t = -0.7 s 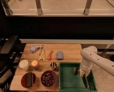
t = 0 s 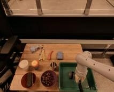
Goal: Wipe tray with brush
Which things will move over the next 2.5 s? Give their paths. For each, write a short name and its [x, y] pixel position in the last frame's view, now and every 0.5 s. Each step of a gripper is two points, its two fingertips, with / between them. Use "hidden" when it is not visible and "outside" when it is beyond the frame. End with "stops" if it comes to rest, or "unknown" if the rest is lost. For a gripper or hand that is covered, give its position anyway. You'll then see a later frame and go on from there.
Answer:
black-handled brush: [80, 86] [86, 83] [85, 78] [81, 80] [83, 85] [87, 88]
robot's right gripper: [80, 82]/[79, 82] [88, 81]/[87, 81] [85, 73]/[84, 73] [81, 76]/[80, 76] [82, 84]/[81, 84] [87, 83]/[86, 84]

